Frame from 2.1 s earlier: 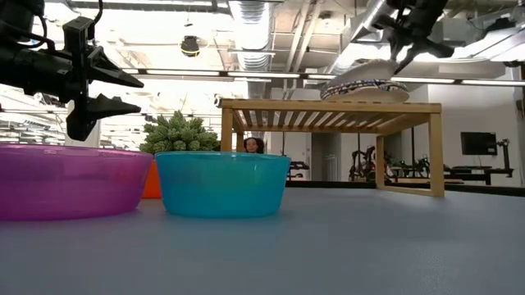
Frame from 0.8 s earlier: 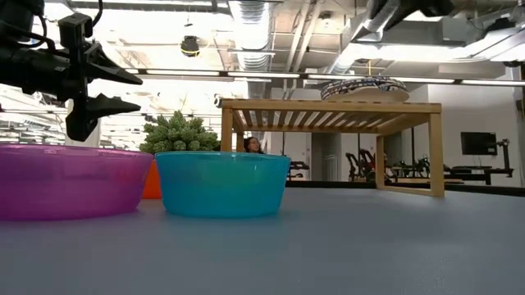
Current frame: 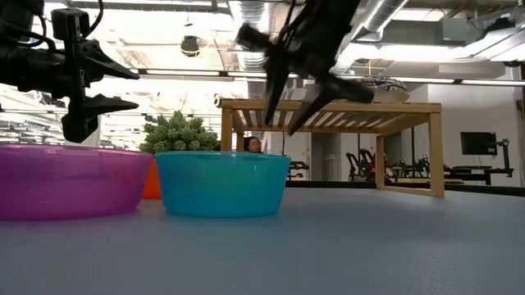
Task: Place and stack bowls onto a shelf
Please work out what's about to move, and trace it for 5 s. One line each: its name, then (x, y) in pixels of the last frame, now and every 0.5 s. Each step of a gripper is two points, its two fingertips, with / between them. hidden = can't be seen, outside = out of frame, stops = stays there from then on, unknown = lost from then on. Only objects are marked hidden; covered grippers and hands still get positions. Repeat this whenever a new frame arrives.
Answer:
yellow plastic bowl: hidden hidden hidden hidden (213, 125) (233, 64) (256, 71) (271, 87) (275, 93) stops
robot's right gripper: (262, 126)/(285, 137) (253, 153)/(276, 163) (261, 160)/(282, 167) (268, 177)/(273, 179) (257, 155)/(257, 155) (260, 56)/(260, 56) (276, 75)/(276, 75) (295, 89)/(296, 89) (294, 91)/(297, 92) (292, 91)/(299, 93) (284, 40)/(292, 47)

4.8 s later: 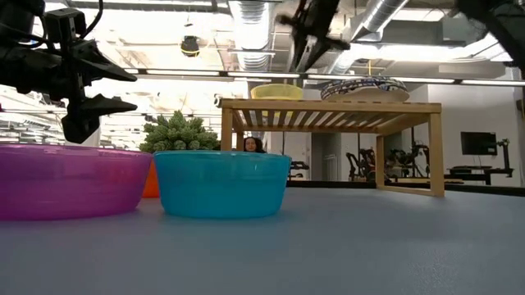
blue plastic bowl: (222, 184) (222, 184) (222, 184) (222, 184) (222, 184) (222, 184) (241, 109) (262, 52) (276, 47) (283, 66) (283, 73)
robot's right gripper: (292, 68)/(301, 72) (271, 11)/(276, 22) (258, 99)/(263, 109) (257, 102)/(241, 108) (222, 141)/(212, 142) (206, 190)/(207, 186) (249, 143)/(249, 143) outside (264, 41)/(264, 41) (273, 58)/(273, 59) (273, 69)/(273, 69)

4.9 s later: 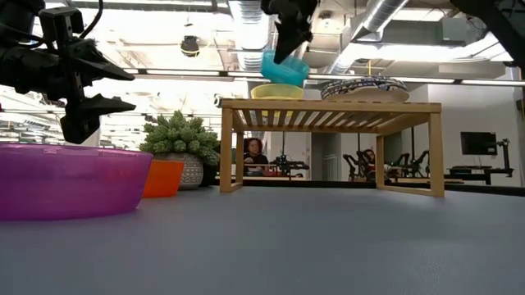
blue plastic bowl: (285, 70) (277, 87) (279, 88) (279, 89) stops
orange plastic bowl: (147, 178) (147, 178) (147, 178) (147, 178) (147, 178) (147, 178) (147, 176) (149, 172) (157, 176) (174, 177) (188, 59)
robot's right gripper: (273, 63)/(274, 63) (270, 87)/(270, 87) (270, 87)/(272, 88) (270, 71)/(275, 73) (227, 4)/(233, 14) (173, 98)/(175, 100) (162, 150)/(161, 145) (158, 165)/(155, 161) (160, 176)/(157, 172) (172, 177)/(172, 177) (181, 48)/(181, 48)

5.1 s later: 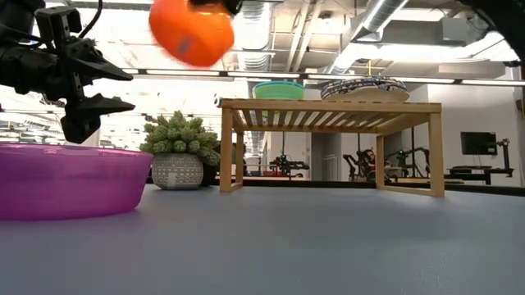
orange plastic bowl: (191, 29) (239, 56) (280, 80) (280, 85) stops
purple plastic bowl: (63, 181) (63, 181) (63, 181) (63, 181) (63, 181) (63, 181) (63, 181) (107, 146) (109, 170) (110, 180) (110, 180)
robot's right gripper: (191, 7)/(191, 8) (256, 39)/(257, 39) (269, 79)/(269, 80) (271, 81)/(273, 82) (270, 68)/(276, 71) (216, 4)/(223, 15) (132, 72)/(148, 86) (103, 172)/(132, 177) (103, 57)/(130, 83) (77, 86)/(109, 109) (97, 132)/(123, 144)

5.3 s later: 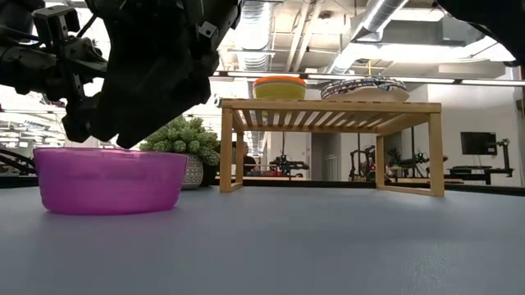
purple plastic bowl: (110, 180) (136, 179) (162, 179) (186, 60) (262, 31) (282, 61) (286, 71) (285, 73) (284, 74) (283, 76) (282, 82)
robot's right gripper: (98, 133)/(123, 143) (114, 167)/(136, 170) (154, 174)/(156, 173) (169, 28)/(169, 28) (246, 14)/(247, 14) (272, 54)/(272, 54) (273, 60)/(273, 60) (270, 58)/(271, 59) (270, 55)/(275, 58) (263, 58)/(270, 56) (264, 46)/(270, 45)

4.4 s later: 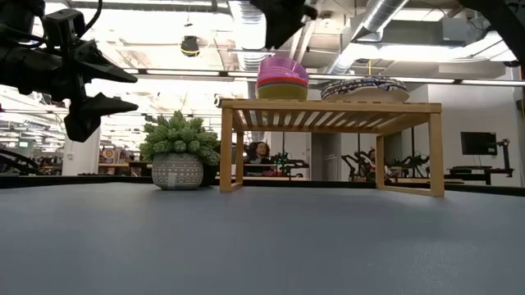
robot's left gripper: (139, 106)/(140, 83) (139, 106)/(140, 83) (139, 105)/(140, 81) (140, 105)/(141, 82) (143, 56)/(137, 30) (140, 47)/(131, 20) (144, 51)/(138, 26) (139, 24)/outside (143, 67)/(135, 44) (139, 86)/(132, 65) (135, 91)/(125, 70)
robot's right gripper: (267, 48)/(275, 48) (262, 56)/(268, 54) (261, 37)/(267, 36) outside outside outside outside outside outside (434, 12)/(425, 26) (425, 65)/(418, 76)

